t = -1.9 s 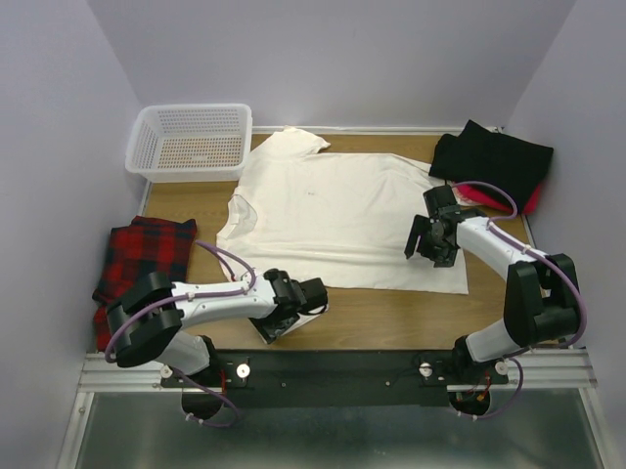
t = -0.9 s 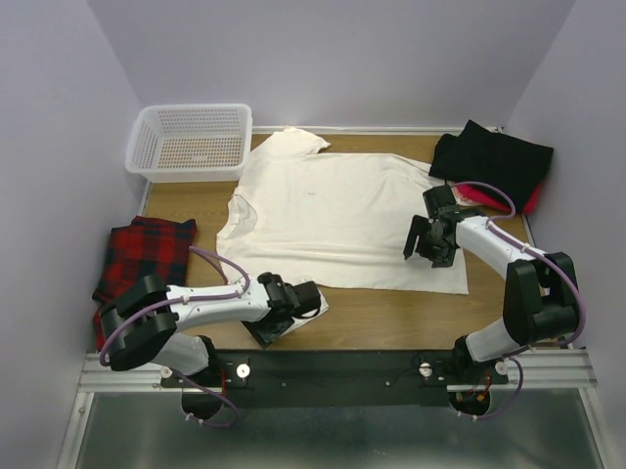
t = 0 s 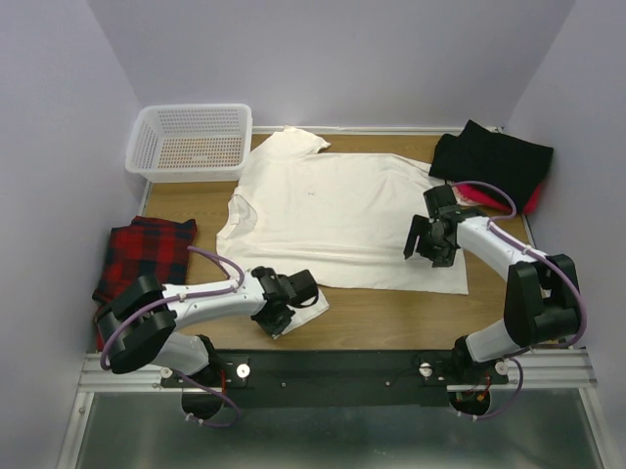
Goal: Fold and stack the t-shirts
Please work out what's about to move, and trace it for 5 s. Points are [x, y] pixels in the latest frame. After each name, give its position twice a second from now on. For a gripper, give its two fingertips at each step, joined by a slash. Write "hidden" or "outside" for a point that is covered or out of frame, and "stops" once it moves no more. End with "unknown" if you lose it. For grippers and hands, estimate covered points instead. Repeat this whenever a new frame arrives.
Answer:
white t-shirt: [337, 223] [338, 220] [338, 218] [338, 215] [336, 214] [336, 214] [335, 214] [335, 212] [335, 211] [335, 205] [335, 200]
robot's left gripper: [279, 330]/[279, 330] [290, 298]/[290, 298] [274, 258]/[274, 258] [247, 240]/[247, 240] [244, 230]/[244, 230] [248, 230]/[248, 230] [243, 229]/[243, 229] [237, 226]/[237, 226] [235, 226]/[235, 226] [232, 223]/[232, 223] [227, 212]/[227, 212]
robot's right gripper: [407, 256]/[432, 264] [418, 251]/[443, 261] [429, 254]/[454, 266] [433, 271]/[453, 284] [436, 279]/[454, 294] [439, 290]/[455, 305] [442, 297]/[453, 307] [443, 294]/[449, 299] [444, 293]/[444, 293] [445, 271]/[445, 271] [456, 254]/[456, 254]

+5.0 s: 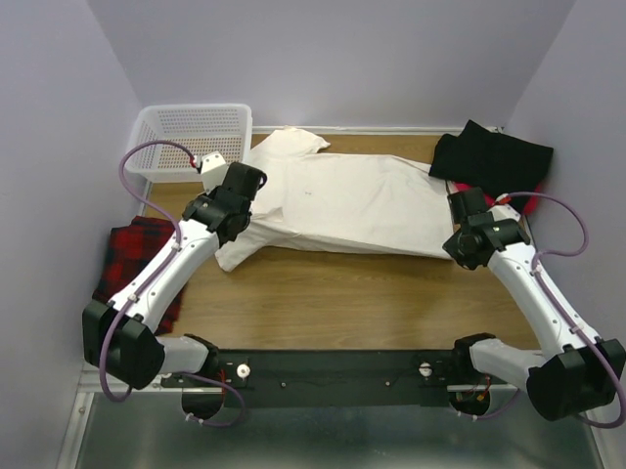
white t-shirt: [335, 200] [342, 205] [345, 211] [345, 217] [341, 209] stops
robot's left gripper: [227, 212]/[227, 212] [245, 229]/[245, 229] [247, 235]/[247, 235] [261, 250]/[261, 250] [249, 223]/[249, 223] [247, 197]/[247, 197] [252, 194]/[252, 194] [255, 198]/[255, 198] [256, 192]/[256, 192] [264, 177]/[264, 177] [248, 163]/[268, 161]
robot's right gripper: [456, 254]/[456, 254] [465, 258]/[465, 258] [471, 264]/[471, 264] [471, 270]/[471, 270] [470, 265]/[470, 265] [456, 248]/[456, 248] [452, 234]/[452, 234] [446, 218]/[446, 218] [442, 211]/[442, 211] [441, 213]/[441, 213] [434, 202]/[451, 210]

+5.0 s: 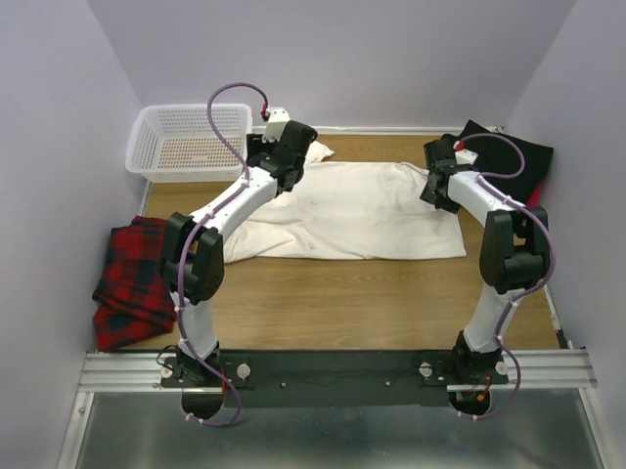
white t-shirt: [338, 205] [338, 205] [338, 205] [338, 210] [336, 221] [335, 232] stops
robot's left gripper: [248, 163]/[268, 161] [246, 217]/[266, 216] [247, 240]/[265, 240] [240, 253]/[257, 253] [234, 274]/[252, 272] [228, 287]/[246, 283] [233, 230]/[250, 225] [221, 231]/[235, 227] [230, 231]/[231, 231] [232, 215]/[232, 215] [230, 201]/[234, 200]
robot's right gripper: [434, 202]/[451, 210] [432, 231]/[450, 239] [423, 240]/[440, 248] [424, 248]/[441, 256] [426, 263]/[443, 272] [429, 273]/[446, 283] [422, 219]/[438, 228] [395, 219]/[411, 225] [394, 219]/[410, 225] [395, 222]/[411, 229] [392, 227]/[408, 234]

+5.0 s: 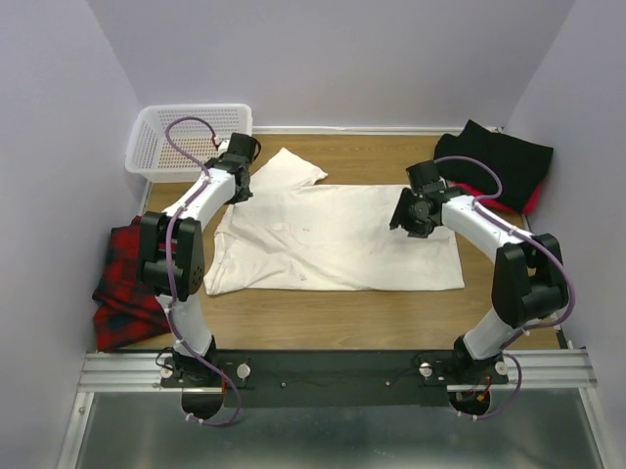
robot's left gripper: [230, 201]/[234, 200] [235, 188]/[248, 186] [289, 213]/[298, 213] [283, 225]/[292, 226] [288, 223]/[288, 223] [294, 207]/[294, 207] [297, 216]/[301, 216] [275, 212]/[283, 212] [252, 267]/[260, 267] [231, 270]/[239, 269] [225, 276]/[234, 275]
robot's right gripper: [392, 227]/[408, 234] [384, 228]/[400, 234] [384, 229]/[400, 234] [384, 229]/[400, 234] [385, 230]/[400, 236] [385, 231]/[401, 236] [385, 231]/[401, 236] [392, 236]/[408, 241] [405, 255]/[424, 261] [405, 266]/[423, 273] [409, 272]/[427, 281]

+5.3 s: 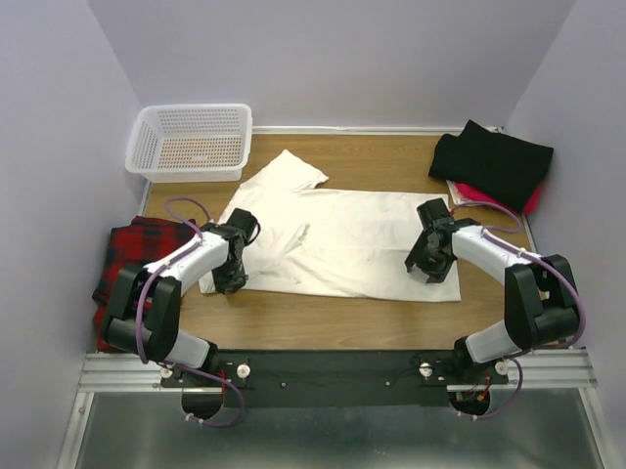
white t-shirt: [330, 237] [331, 243] [332, 244] [332, 244] [336, 246] [344, 252] [349, 256] [353, 257] [355, 258] [354, 258] [347, 255]
robot's left gripper: [226, 291]/[234, 289] [232, 251]/[239, 248] [244, 254]/[251, 253] [244, 260]/[251, 258] [257, 271]/[264, 269] [268, 285]/[275, 283] [269, 286]/[276, 283] [241, 276]/[248, 272] [248, 242]/[255, 239] [259, 245]/[273, 242] [251, 244]/[264, 240]
robot's right gripper: [410, 274]/[427, 284] [420, 274]/[438, 284] [410, 248]/[428, 255] [407, 258]/[425, 264] [407, 258]/[425, 265] [408, 262]/[426, 268] [425, 266]/[443, 273] [436, 269]/[455, 276] [436, 260]/[455, 267] [434, 256]/[453, 263] [432, 252]/[451, 259]

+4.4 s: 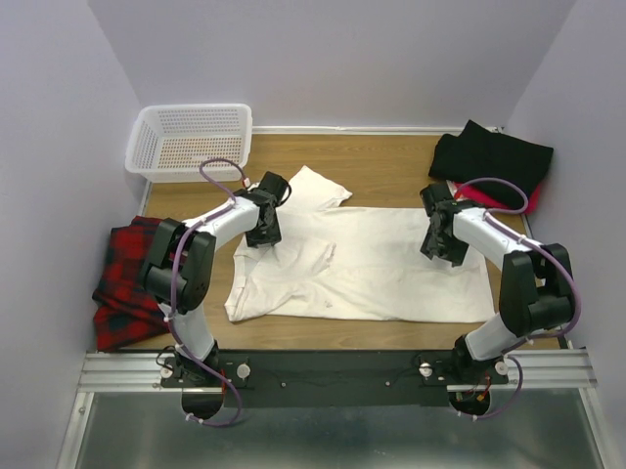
white t-shirt: [355, 258] [348, 256] [340, 253] stops
robot's left gripper: [259, 245]/[272, 243] [254, 244]/[267, 241] [242, 246]/[254, 241] [233, 249]/[245, 244] [226, 232]/[238, 228] [248, 161]/[259, 159] [270, 158]/[282, 158] [275, 171]/[288, 170] [284, 173]/[284, 173] [272, 172]/[272, 172] [263, 157]/[263, 157]
robot's right gripper: [434, 257]/[453, 264] [432, 253]/[452, 260] [425, 256]/[444, 263] [426, 257]/[444, 265] [430, 250]/[449, 258] [430, 223]/[449, 231] [427, 221]/[446, 229] [426, 220]/[445, 228] [424, 217]/[443, 225] [429, 204]/[448, 211] [436, 198]/[454, 206]

